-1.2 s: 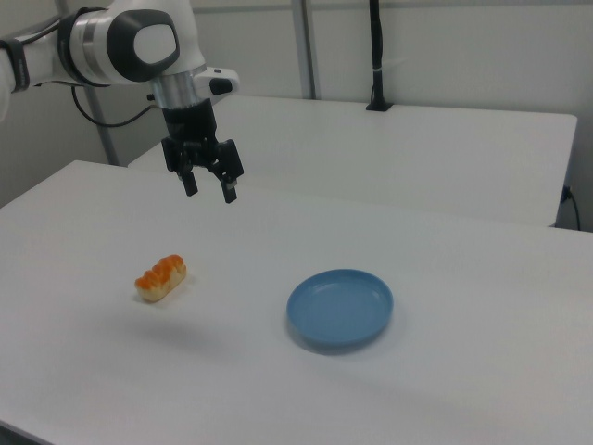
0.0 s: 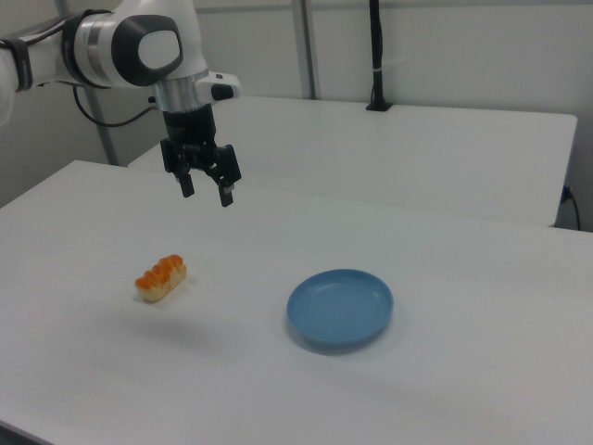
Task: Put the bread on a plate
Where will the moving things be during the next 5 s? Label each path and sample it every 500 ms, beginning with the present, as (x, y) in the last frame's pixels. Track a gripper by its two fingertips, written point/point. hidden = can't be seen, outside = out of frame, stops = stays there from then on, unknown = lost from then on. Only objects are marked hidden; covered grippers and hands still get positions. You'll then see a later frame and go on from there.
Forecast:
orange-topped bread roll: (161, 278) (161, 278) (161, 278) (161, 274) (159, 262) (158, 251) (191, 236) (246, 226) (279, 253) (312, 281) (333, 298)
gripper: (225, 204)/(190, 196) (184, 208)/(149, 200) (170, 240)/(140, 232) (169, 269)/(140, 262) (170, 285)/(147, 280) (157, 278)/(148, 276) (163, 228)/(154, 227) (260, 236)/(250, 233) (340, 285)/(330, 280) (345, 293)/(324, 284) (348, 278)/(319, 264)

